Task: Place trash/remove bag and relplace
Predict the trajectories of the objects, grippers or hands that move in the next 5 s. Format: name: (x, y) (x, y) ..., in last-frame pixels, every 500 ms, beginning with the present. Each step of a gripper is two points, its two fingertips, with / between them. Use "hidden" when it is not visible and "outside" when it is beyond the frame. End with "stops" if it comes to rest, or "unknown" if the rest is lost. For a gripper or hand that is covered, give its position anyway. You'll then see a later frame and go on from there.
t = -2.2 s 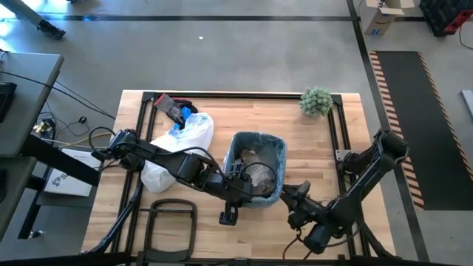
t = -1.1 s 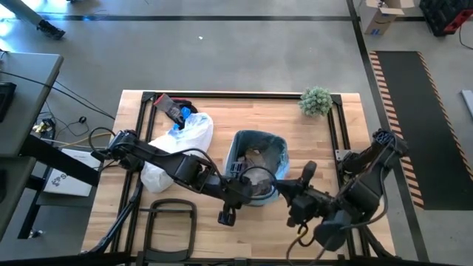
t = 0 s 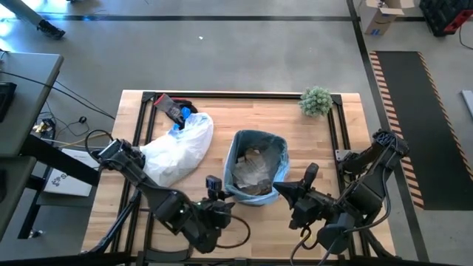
blue drawstring trash bag: (256, 167) (258, 161) (259, 162) (259, 164) (258, 164) (265, 172) (277, 183) (282, 184) (284, 184) (282, 185) (281, 188)
black trash bin: (256, 168) (258, 165) (259, 165) (259, 167) (259, 167) (264, 173) (273, 182) (278, 184) stops
robot's left gripper: (235, 193)/(235, 201) (238, 188)/(238, 189) (239, 189)/(239, 189) (236, 190)/(236, 190) (216, 177)/(216, 177) (215, 178)/(215, 178) (231, 164)/(231, 171) (250, 170)/(249, 176) (249, 150)/(249, 150) (258, 158)/(258, 158) (257, 175)/(257, 175)
robot's right gripper: (274, 184)/(274, 184) (276, 189)/(276, 189) (279, 200)/(279, 200) (269, 205)/(268, 195) (268, 186)/(264, 173) (293, 209)/(293, 209) (307, 220)/(307, 220) (307, 219)/(307, 219) (304, 221)/(304, 221) (287, 223)/(287, 223) (306, 207)/(302, 195)

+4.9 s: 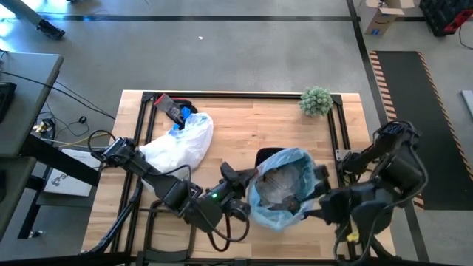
robot's left gripper: (258, 170)/(258, 170) (251, 192)/(251, 192) (249, 194)/(249, 194) (258, 191)/(258, 191) (259, 191)/(259, 191) (256, 188)/(256, 188) (254, 184)/(254, 184) stops
robot's right gripper: (302, 212)/(299, 203) (309, 163)/(312, 150) (306, 166)/(308, 158) (300, 157)/(300, 157) (291, 153)/(292, 143) (289, 136)/(289, 135) (299, 142)/(299, 141) (322, 190)/(317, 181) (319, 211)/(314, 204) (318, 205)/(318, 205) (311, 189)/(311, 188)

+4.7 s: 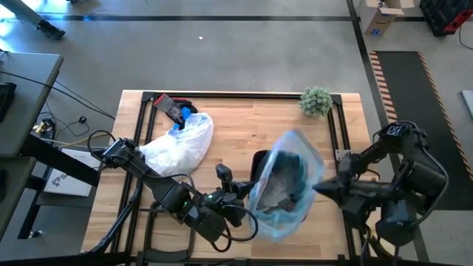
blue drawstring trash bag: (285, 186) (283, 185) (282, 184) (281, 182) (280, 177) (279, 171) (279, 175) (281, 167) (275, 173) (275, 177) (275, 177)
robot's left gripper: (254, 183)/(254, 183) (254, 183)/(254, 183) (254, 185)/(254, 185) (254, 187)/(254, 187) (254, 188)/(254, 188) (254, 187)/(254, 187) (247, 191)/(247, 191) (248, 189)/(248, 189) (245, 190)/(245, 190) (243, 188)/(243, 192) (246, 185)/(244, 190)
robot's right gripper: (313, 189)/(313, 189) (313, 199)/(311, 193) (316, 186)/(315, 176) (314, 183)/(313, 179) (316, 149)/(316, 149) (325, 129)/(325, 129) (324, 148)/(324, 148) (336, 101)/(336, 101) (317, 129)/(317, 129) (296, 181)/(296, 181) (293, 182)/(293, 182)

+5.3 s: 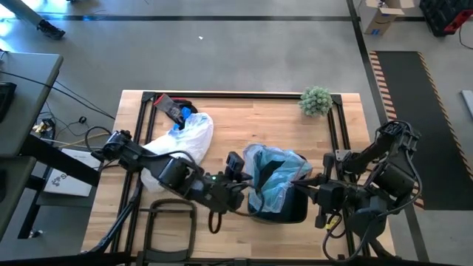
robot's left gripper: (252, 178)/(250, 183) (255, 177)/(254, 177) (266, 159)/(266, 159) (266, 146)/(266, 146) (256, 127)/(256, 127) (233, 113)/(233, 113) (261, 133)/(261, 133) (228, 103)/(228, 103) (259, 107)/(259, 107) (277, 122)/(277, 122) (281, 136)/(281, 136)
robot's right gripper: (292, 183)/(292, 183) (292, 183)/(292, 183) (292, 186)/(292, 186) (292, 186)/(292, 186) (292, 186)/(292, 186) (292, 182)/(292, 182) (295, 153)/(295, 153) (360, 91)/(360, 91) (279, 127)/(279, 127) (264, 139)/(263, 132) (260, 149)/(258, 134)

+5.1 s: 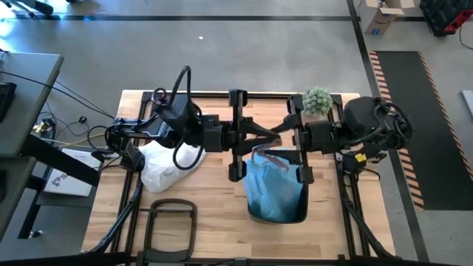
blue drawstring trash bag: (273, 183) (279, 183) (284, 183) (289, 183) (293, 182) (291, 182) (289, 181) (287, 180) (287, 180) (286, 180) (283, 178)
robot's left gripper: (282, 139)/(282, 139) (273, 138)/(272, 147) (269, 146)/(266, 162) (291, 161)/(287, 174) (281, 175)/(281, 175) (275, 173)/(275, 173) (274, 169)/(274, 169) (274, 168)/(274, 168) (274, 169)/(274, 169) (266, 150)/(266, 150) (287, 161)/(287, 161)
robot's right gripper: (260, 150)/(258, 137) (266, 147)/(266, 147) (308, 141)/(308, 141) (306, 143)/(306, 143) (340, 135)/(340, 135) (308, 153)/(308, 151) (326, 208)/(318, 186) (338, 246)/(334, 228) (320, 219)/(321, 200) (306, 208)/(309, 201) (299, 160)/(300, 159)

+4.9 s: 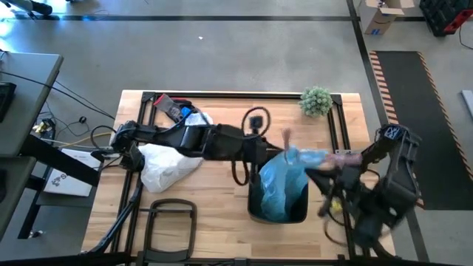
robot's left gripper: (284, 152)/(284, 152) (275, 158)/(275, 158) (264, 177)/(264, 177) (261, 194)/(261, 194) (261, 193)/(261, 193) (258, 166)/(258, 166) (258, 163)/(258, 163) (259, 163)/(259, 163) stops
robot's right gripper: (305, 170)/(305, 169) (283, 179)/(283, 179) (313, 190)/(313, 189) (307, 131)/(317, 122) (317, 120)/(327, 113) (295, 137)/(301, 127) (304, 130)/(309, 125) (290, 127)/(300, 120) (283, 130)/(285, 128) (289, 139)/(289, 139) (297, 135)/(302, 128)

